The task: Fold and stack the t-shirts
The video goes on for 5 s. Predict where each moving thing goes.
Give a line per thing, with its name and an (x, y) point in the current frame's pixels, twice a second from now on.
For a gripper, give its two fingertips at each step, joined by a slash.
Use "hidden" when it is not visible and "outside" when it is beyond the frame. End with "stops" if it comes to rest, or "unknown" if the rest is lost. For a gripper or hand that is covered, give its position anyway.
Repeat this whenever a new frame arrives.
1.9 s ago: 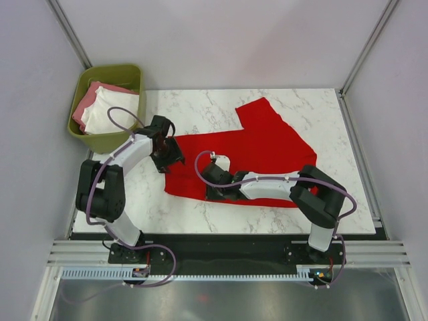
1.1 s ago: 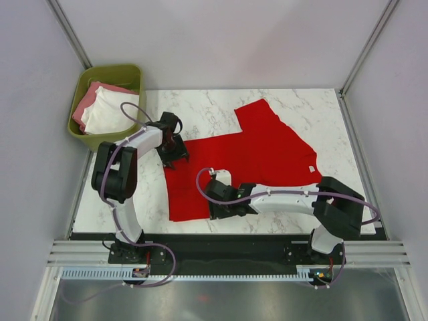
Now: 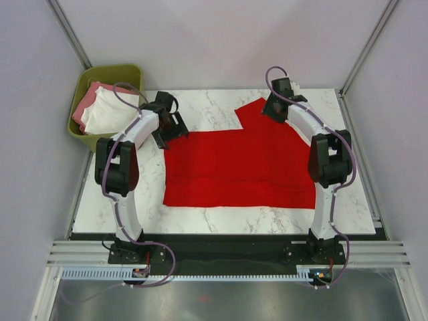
red t-shirt: (246, 163) (246, 163) (246, 163) (247, 163) (247, 163) (247, 162) (248, 162) (248, 162) (247, 165) (247, 172) (247, 177)
robot's left gripper: (169, 148)/(186, 139) (165, 135)/(180, 125) (166, 137)/(179, 129) (170, 135)/(174, 132) (167, 135)/(177, 129) (171, 132)/(176, 129) (174, 130)/(174, 130) (172, 125)/(172, 125) (172, 133)/(172, 133) (168, 139)/(168, 139) (168, 159)/(168, 159)
robot's right gripper: (265, 115)/(275, 119) (272, 111)/(284, 116) (272, 112)/(279, 114) (273, 113)/(273, 113) (282, 114)/(282, 114) (281, 115)/(281, 115) (286, 114)/(286, 114) (290, 107)/(290, 107) (295, 114)/(295, 114) (301, 127)/(301, 127) (306, 143)/(306, 143)

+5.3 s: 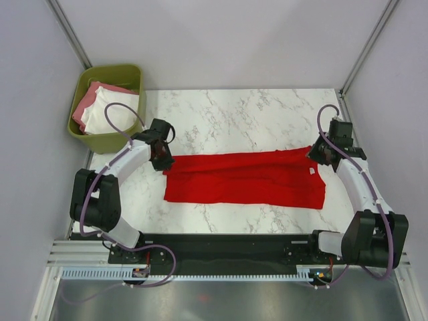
robot's left gripper: (168, 169)/(168, 169) (161, 171)/(170, 168) (185, 152)/(197, 148) (254, 147)/(266, 146) (269, 153)/(277, 152) (275, 155)/(276, 155) (277, 153)/(277, 153) (275, 155)/(275, 155) (272, 168)/(272, 168) (262, 194)/(262, 194) (259, 202)/(259, 202)
robot's right gripper: (308, 155)/(308, 155) (311, 165)/(319, 169) (303, 159)/(310, 162) (306, 163)/(313, 167) (306, 163)/(311, 167) (305, 165)/(312, 169) (307, 170)/(307, 170) (309, 166)/(309, 166) (307, 176)/(307, 176) (303, 195)/(303, 195) (301, 201)/(310, 209)

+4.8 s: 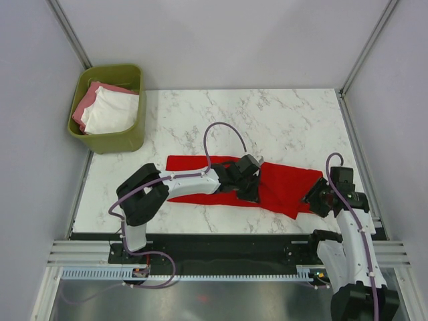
red t-shirt: (244, 185) (244, 185) (246, 186) (248, 186) (250, 185) (251, 185) (251, 185) (251, 184) (250, 182) (247, 175) (247, 175)
robot's left gripper: (259, 201)/(259, 201) (257, 203)/(257, 203) (255, 198)/(263, 200) (263, 197)/(270, 198) (260, 201)/(265, 202) (258, 203)/(264, 204) (254, 196)/(262, 197) (244, 161)/(253, 160) (235, 162)/(243, 161) (223, 158)/(236, 155) (188, 158)/(201, 153)
robot's right gripper: (300, 201)/(308, 208) (305, 190)/(314, 200) (307, 182)/(313, 189) (310, 182)/(310, 182) (312, 158)/(312, 158) (313, 147)/(316, 150) (314, 141)/(322, 149) (310, 153)/(314, 157) (314, 151)/(314, 151) (314, 133)/(321, 142) (295, 178)/(301, 185)

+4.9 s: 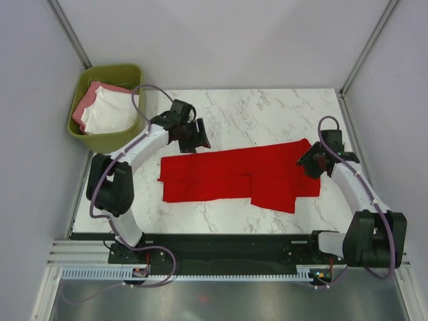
red t-shirt: (247, 175) (247, 175) (241, 159) (217, 162) (215, 163) stops
robot's left gripper: (197, 151)/(210, 147) (176, 170)/(189, 165) (171, 186)/(182, 181) (205, 225)/(219, 223) (203, 220)/(223, 214) (193, 201)/(211, 195) (199, 188)/(216, 184) (197, 190)/(214, 186) (197, 191)/(214, 187) (194, 195)/(211, 191) (192, 197)/(208, 194)
robot's right gripper: (297, 164)/(304, 171) (295, 193)/(301, 199) (293, 155)/(295, 156) (247, 107)/(249, 109) (255, 118)/(263, 124) (258, 131)/(266, 136) (252, 123)/(259, 127) (253, 124)/(253, 124) (250, 118)/(250, 118) (236, 116)/(236, 116) (226, 122)/(230, 124)

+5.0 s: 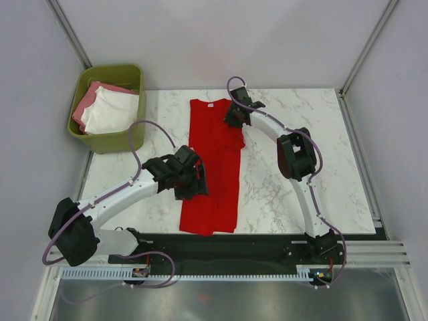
robot's right gripper: (226, 122)/(230, 124) (221, 116)/(228, 119) (233, 117)/(240, 120) (244, 135)/(245, 135) (231, 146)/(232, 146) (236, 139)/(239, 139) (249, 137)/(251, 138) (237, 144)/(239, 145) (236, 151)/(238, 151) (235, 144)/(242, 145) (237, 125)/(245, 124)

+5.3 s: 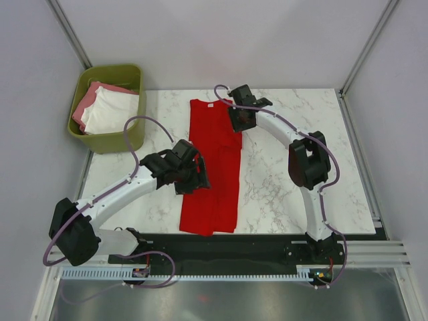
robot's left gripper: (193, 191)/(210, 187) (193, 191)/(210, 187) (193, 191)/(210, 187) (192, 191)/(209, 187) (192, 192)/(209, 187) (192, 191)/(208, 187) (191, 191)/(208, 187) (188, 191)/(204, 186) (187, 191)/(203, 185) stops
robot's right gripper: (236, 131)/(244, 128) (231, 139)/(238, 135) (236, 140)/(242, 136) (237, 136)/(237, 136) (232, 139)/(232, 139) (231, 143)/(235, 143) (227, 141)/(234, 141) (236, 140)/(236, 140) (242, 138)/(242, 138) (237, 154)/(237, 154) (239, 154)/(246, 155)

